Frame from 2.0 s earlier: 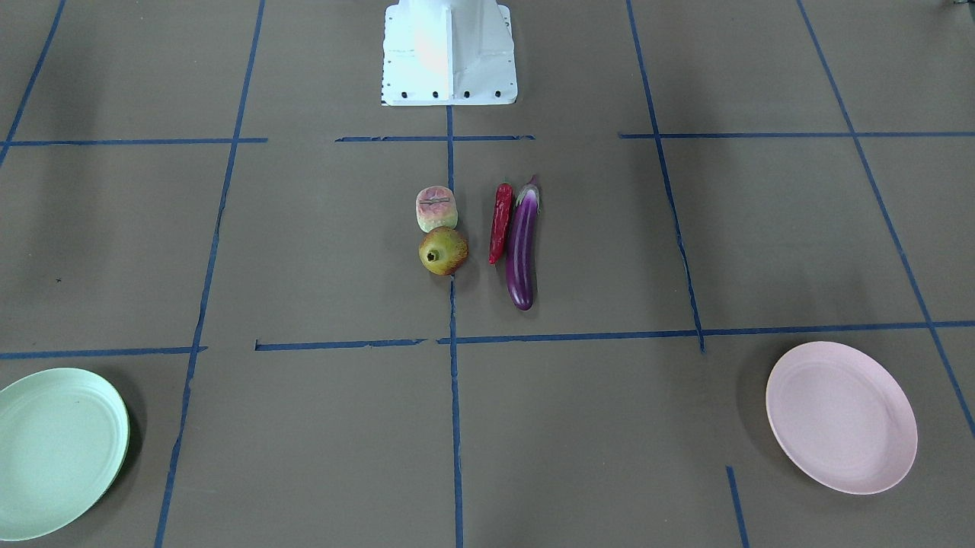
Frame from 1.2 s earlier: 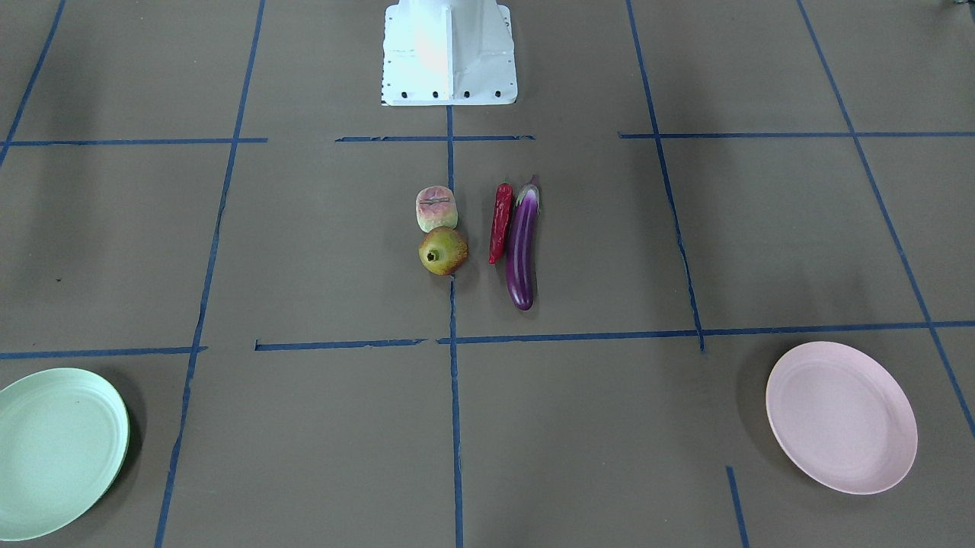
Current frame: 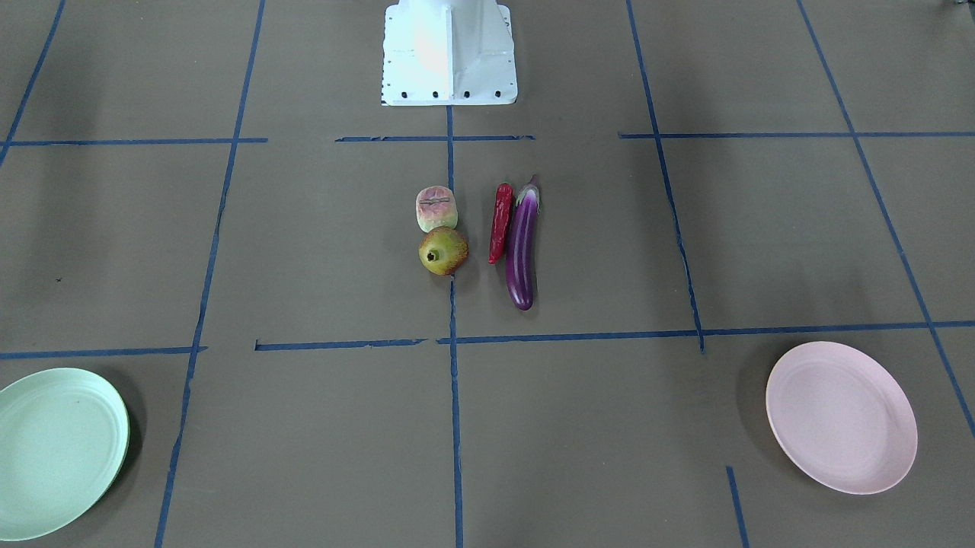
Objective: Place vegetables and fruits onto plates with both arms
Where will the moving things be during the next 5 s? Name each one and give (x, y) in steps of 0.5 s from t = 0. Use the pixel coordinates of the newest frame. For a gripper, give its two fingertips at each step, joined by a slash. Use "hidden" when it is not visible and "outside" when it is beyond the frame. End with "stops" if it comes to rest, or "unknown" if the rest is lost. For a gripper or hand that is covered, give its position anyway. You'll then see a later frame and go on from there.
pale pink-green peach: (436, 209) (436, 209) (436, 209) (436, 209) (436, 209) (436, 209) (436, 209) (418, 202) (367, 184) (262, 246) (122, 361)
red-green pomegranate: (443, 251) (443, 251) (443, 251) (443, 251) (443, 251) (443, 251) (443, 251) (449, 250) (463, 245) (470, 246) (471, 249)
robot's right gripper: outside outside (174, 196)/(114, 202) (363, 179)/(307, 182) (453, 190)/(398, 190) (470, 206)/(417, 204) (462, 217)/(411, 213) (458, 212)/(419, 209) (415, 166)/(372, 164) (267, 248)/(214, 244) (91, 400)/(31, 401)

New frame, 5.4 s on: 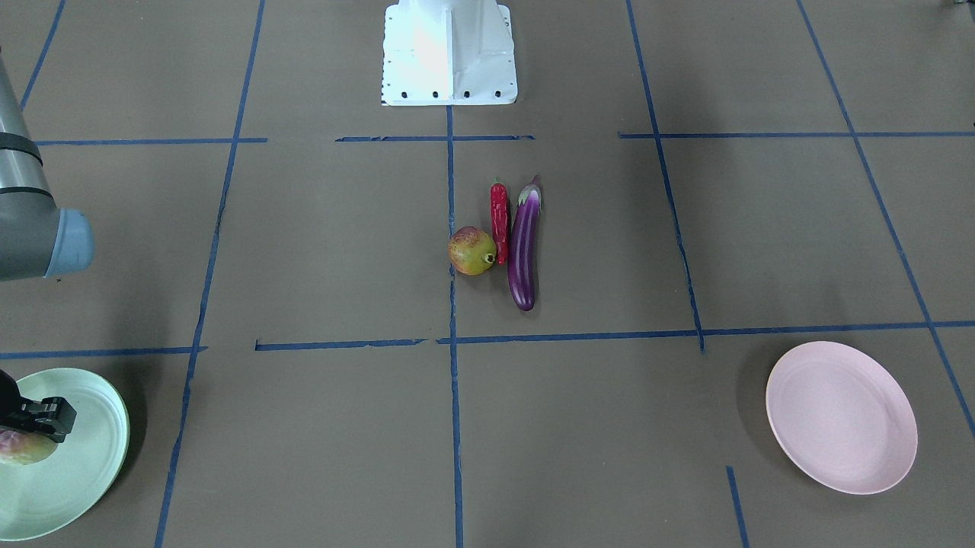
pale pink-green peach: (23, 441) (47, 433) (72, 425) (86, 418) (84, 414) stops
long purple eggplant: (523, 247) (523, 247) (523, 247) (523, 247) (523, 247) (523, 247) (578, 273) (689, 326) (786, 373) (824, 398) (863, 423)
robot's left gripper: outside (950, 171)/(901, 161) (811, 201)/(763, 187) (643, 210)/(594, 191) (564, 213)/(519, 194) (549, 212)/(515, 196) (539, 210)/(523, 203) (604, 251)/(588, 249) (769, 319)/(753, 320) (854, 366)/(836, 368) (896, 377)/(838, 383)
robot's right gripper: (57, 437)/outside (27, 434)/outside (7, 373)/outside (40, 308)/outside (120, 280)/(64, 294) (215, 261)/(161, 273) (310, 255)/(255, 262) (370, 248)/(317, 251) (416, 237)/(365, 237) (447, 230)/(397, 227) (485, 237)/(433, 237)

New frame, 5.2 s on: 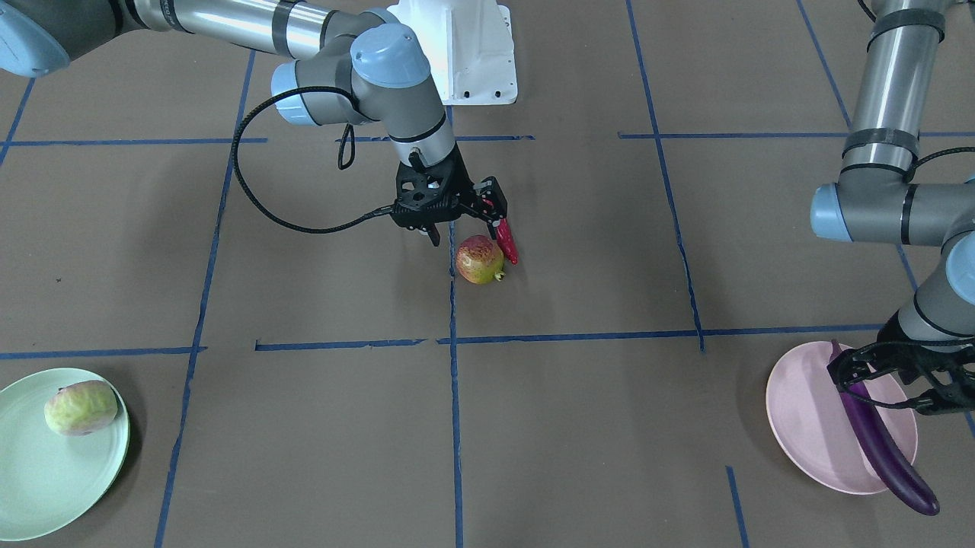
red-green pomegranate: (480, 259) (480, 259) (480, 260) (480, 261) (388, 307) (214, 393) (100, 439) (45, 447) (0, 454) stops
red chili pepper: (498, 222) (498, 222) (498, 222) (498, 222) (498, 222) (498, 222) (498, 222) (498, 222) (502, 225) (523, 241) (544, 257)
robot's left gripper: (900, 379)/(839, 386) (899, 380)/(839, 387) (897, 380)/(836, 386) (869, 363)/(811, 366) (719, 310)/(667, 310) (571, 247)/(522, 247) (515, 210)/(465, 213) (511, 204)/(462, 208) (511, 204)/(467, 207) (505, 202)/(474, 204) (497, 207)/(483, 208)
robot's right gripper: (494, 239)/(441, 245) (502, 243)/(449, 257) (500, 254)/(449, 270) (501, 258)/(459, 272) (469, 279)/(427, 292) (271, 383)/(218, 387) (72, 469)/(11, 465) outside outside (0, 472)/outside outside

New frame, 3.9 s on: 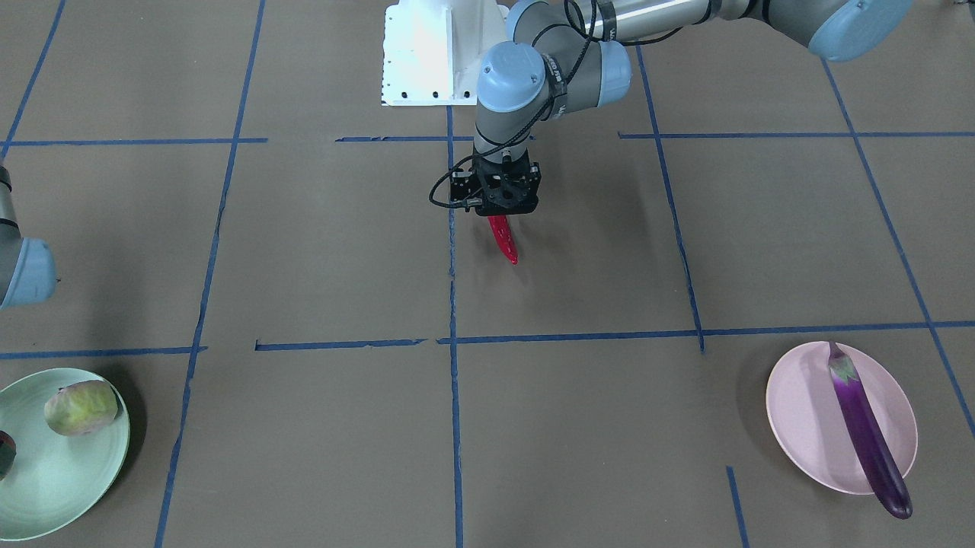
red chili pepper: (498, 222) (519, 238) (540, 254) (575, 276) (723, 355) (858, 426) (843, 427) (829, 427) stops
robot's left gripper: (511, 205)/(465, 208) (506, 202)/(473, 204) (495, 204)/(481, 205) (573, 251)/(558, 253) (752, 335)/(735, 337) (847, 385)/(830, 386) (867, 395)/(810, 396) (897, 359)/(833, 355) outside/(970, 288) outside outside
robot's right gripper: outside (2, 471)/outside outside outside outside outside outside outside outside outside outside

